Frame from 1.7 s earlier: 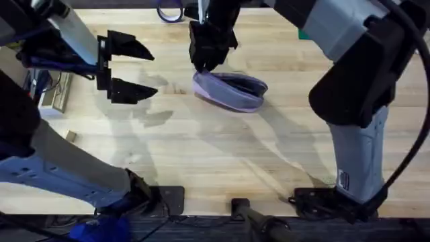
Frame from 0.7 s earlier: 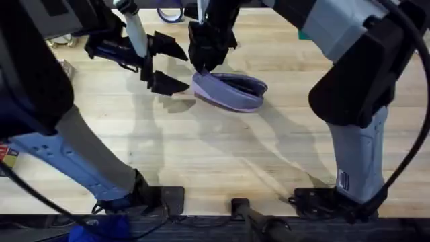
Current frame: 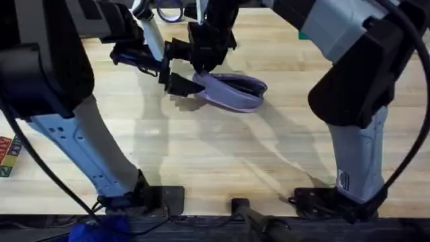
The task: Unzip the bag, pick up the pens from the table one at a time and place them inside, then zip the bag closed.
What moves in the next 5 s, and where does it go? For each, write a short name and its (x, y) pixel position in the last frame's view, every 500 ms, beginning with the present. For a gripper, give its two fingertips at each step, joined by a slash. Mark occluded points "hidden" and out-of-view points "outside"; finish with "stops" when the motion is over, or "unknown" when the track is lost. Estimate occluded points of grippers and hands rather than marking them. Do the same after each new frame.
purple zippered pencil pouch: (230, 91) (230, 91) (229, 91) (229, 90) (229, 90) (229, 90) (230, 89) (230, 88) (230, 87) (223, 86) (220, 87)
robot's left gripper: (203, 63)/(204, 84) (205, 70)/(206, 79) (205, 76)/(205, 76) (205, 76)/(205, 76) (205, 76)/(205, 76) (205, 76)/(205, 76) (206, 74)/(206, 74) (206, 74)/(206, 74) (206, 72)/(206, 73) (199, 73)/(199, 73) (196, 73)/(196, 73)
robot's right gripper: (201, 70)/(201, 70) (200, 68)/(200, 68) (200, 67)/(200, 67) (199, 67)/(199, 67) (197, 60)/(197, 60) (208, 63)/(208, 63) (223, 63)/(223, 63) (239, 61)/(240, 61) (247, 59)/(247, 59) (258, 54)/(258, 54) (274, 45)/(274, 45)

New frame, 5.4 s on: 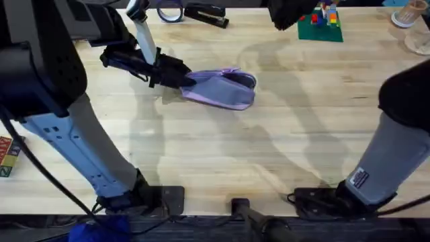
robot's right gripper: (281, 26)/(281, 26) (249, 28)/(280, 22) (229, 32)/(270, 30) (227, 28)/(269, 34) (217, 22)/(259, 47) (217, 25)/(257, 50) (207, 31)/(245, 53) (207, 33)/(244, 54) (208, 48)/(242, 65) (208, 59)/(240, 73) (208, 64)/(237, 76)

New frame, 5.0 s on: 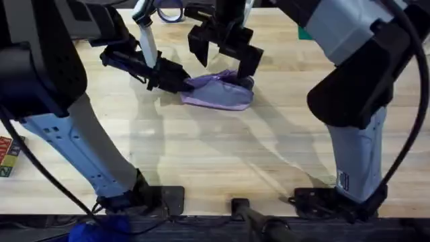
robot's right gripper: (208, 64)/(237, 76) (207, 62)/(236, 75) (207, 63)/(234, 75) (210, 67)/(229, 75) (217, 72)/(222, 75) (219, 76)/(219, 76) (220, 73)/(220, 73) (230, 73)/(230, 73) (239, 67)/(239, 67) (251, 61)/(251, 61) (260, 57)/(260, 57)

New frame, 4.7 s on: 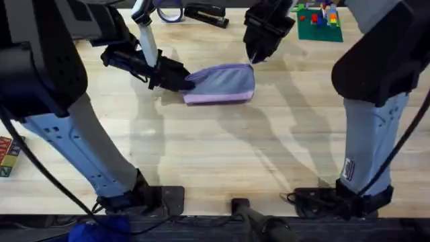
robot's left gripper: (194, 83)/(194, 84) (195, 83)/(195, 83) (193, 85)/(193, 85) (193, 86)/(193, 86) (193, 86)/(193, 86) (193, 86)/(193, 86) (193, 86)/(193, 86) (192, 82)/(192, 90) (184, 79)/(183, 97) (172, 44)/(169, 70) (197, 49)/(196, 73)
robot's right gripper: (256, 59)/(256, 59) (260, 56)/(260, 56) (281, 32)/(281, 32) (273, 35)/(275, 35) (274, 12)/(297, 14) (307, 29)/(353, 35) (303, 30)/(345, 35) (281, 32)/(315, 36) stops

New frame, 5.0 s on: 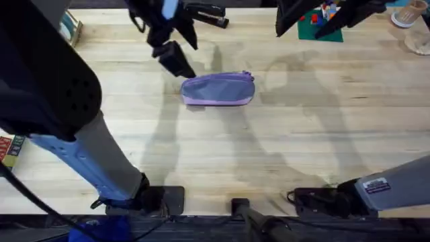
robot's left gripper: (197, 49)/(196, 73) (216, 47)/(219, 70) (218, 55)/(222, 78) (223, 68)/(226, 91) (224, 75)/(225, 84) (224, 80)/(224, 80) stops
robot's right gripper: (280, 30)/(314, 33) (280, 31)/(314, 33) (280, 31)/(314, 33) (280, 31)/(314, 33) (280, 31)/(314, 32) (288, 28)/(321, 31) (290, 31)/(322, 40) (267, 38)/(293, 52) (253, 55)/(276, 66) (234, 65)/(256, 72) (232, 65)/(252, 72)

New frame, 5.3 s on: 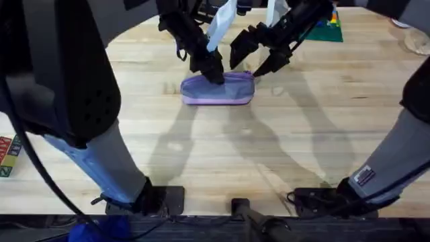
robot's right gripper: (233, 66)/(253, 73) (238, 68)/(248, 72) (243, 71)/(243, 71) (250, 70)/(250, 70) (261, 61)/(261, 61) (262, 63)/(262, 63) (263, 60)/(282, 75) (280, 32)/(307, 56) (278, 28)/(304, 55) (266, 38)/(292, 62) (250, 51)/(276, 72)

